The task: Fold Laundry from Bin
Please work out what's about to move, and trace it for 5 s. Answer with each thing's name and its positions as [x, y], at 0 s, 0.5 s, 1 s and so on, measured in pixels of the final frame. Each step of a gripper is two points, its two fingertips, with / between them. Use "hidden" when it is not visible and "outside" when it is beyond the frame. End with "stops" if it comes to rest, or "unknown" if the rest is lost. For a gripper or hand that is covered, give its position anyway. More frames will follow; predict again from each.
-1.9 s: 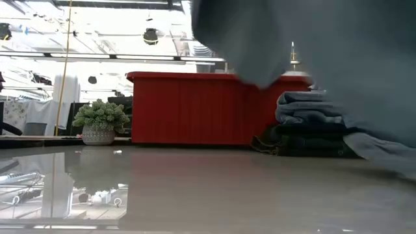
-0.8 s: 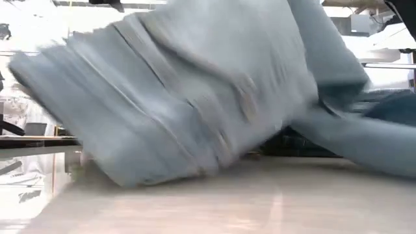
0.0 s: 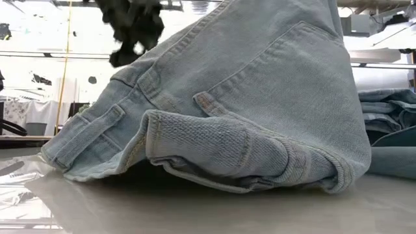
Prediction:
light blue jeans: [244, 107] [244, 107] [244, 107] [226, 107] [186, 101] [164, 94] [161, 94] [158, 94] stops
robot's left gripper: [153, 76]/[161, 62] [145, 107]/[150, 95] [148, 160]/[148, 156] [116, 159]/[116, 159] [99, 18]/[99, 18] outside outside outside outside outside outside
robot's right gripper: outside outside outside outside outside/[249, 8] [196, 25]/[196, 35] [182, 91]/[177, 100] [198, 139]/[191, 141] [196, 124]/[190, 126] [218, 143]/[211, 144] [235, 128]/[234, 128]

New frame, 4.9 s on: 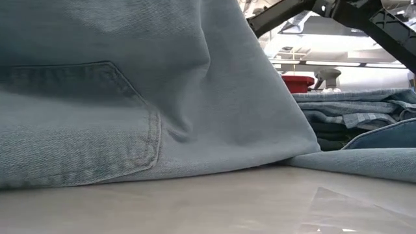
light blue jeans: [156, 94] [159, 94] [159, 90] [159, 85] [164, 82] [187, 87] [207, 96] [211, 107] stops
robot's left gripper: outside outside outside outside [69, 8]/[69, 7] outside outside outside outside [54, 2]/outside [35, 126]/[24, 118]
robot's right gripper: [236, 145]/[235, 146] [237, 28]/[237, 28] outside outside outside outside outside outside outside [213, 65]/[203, 76] [207, 61]/[199, 73]

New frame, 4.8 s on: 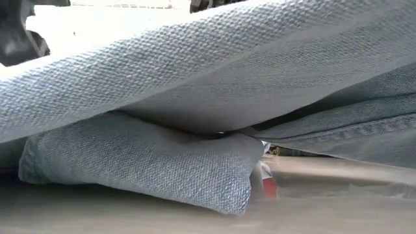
robot's left gripper: [53, 89]/[43, 78] [32, 136]/[23, 129] [27, 137]/[16, 128] [39, 153]/[36, 145] [40, 167]/[40, 159] [36, 168]/[34, 159] [39, 168]/[39, 160] [47, 163]/[50, 155] [49, 162]/[51, 153] [51, 161]/[53, 153] [52, 161]/[53, 152]
robot's right gripper: [211, 93]/[203, 102] [175, 37]/[169, 49] [182, 95]/[174, 106] [198, 71]/[198, 72] [202, 27]/[200, 28] outside/[283, 10] outside [277, 31]/[276, 43] [247, 89]/[252, 100] [237, 97]/[245, 107] [243, 131]/[252, 138]

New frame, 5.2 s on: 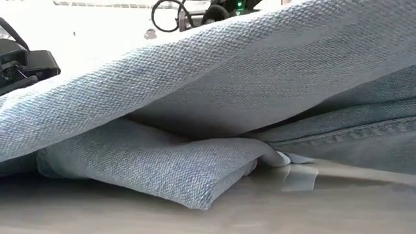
light blue jeans: [216, 109] [221, 118] [228, 127] [224, 138] [224, 138] [225, 138] [226, 135] [228, 135] stops
robot's left gripper: [52, 161]/[53, 152] [54, 159]/[56, 151] [53, 160]/[55, 153] [53, 160]/[55, 153] [53, 160]/[55, 153] [54, 160]/[57, 152] [57, 159]/[62, 151] [61, 158]/[67, 150] stops
robot's right gripper: [249, 129]/[249, 130] [232, 42]/[232, 42] [276, 26]/[277, 27] [312, 69]/[332, 68] [210, 54]/[227, 65] [215, 96]/[225, 98] [214, 57]/[214, 57] [292, 6]/[293, 7] [403, 31]/[405, 35] outside [298, 43]/[283, 58]

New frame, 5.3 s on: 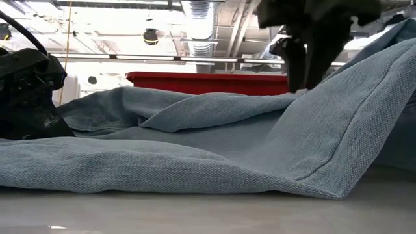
light blue jeans: [231, 136] [231, 136] [231, 136] [232, 134] [240, 124] [238, 130] [234, 135] [231, 138] stops
robot's left gripper: [60, 159]/[66, 151] [63, 157]/[69, 149] [64, 155]/[71, 148] [66, 154]/[72, 146] [63, 157]/[70, 149] [58, 161]/[65, 152] [55, 162]/[63, 154] [48, 167]/[55, 158] stops
robot's right gripper: [305, 95]/[289, 98] [300, 103]/[289, 100] [308, 112]/[299, 107] [298, 88]/[297, 87] outside outside outside outside outside outside outside

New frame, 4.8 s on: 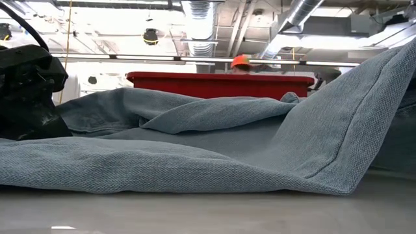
robot's left gripper: [49, 167]/[56, 158] [50, 166]/[58, 157] [51, 165]/[59, 154] [47, 165]/[55, 152] [53, 157]/[60, 144] [58, 153]/[59, 144] [59, 153]/[60, 143] [57, 154]/[58, 145] [59, 153]/[48, 153] stops
robot's right gripper: outside [341, 11]/[334, 24] [342, 8]/[336, 24] [348, 61]/[341, 74] [324, 33]/[317, 49] [316, 31]/[311, 46] [307, 25]/[304, 40] [305, 66]/[297, 76] [335, 114]/[318, 124] [325, 119]/[313, 124] [348, 113]/[347, 114]

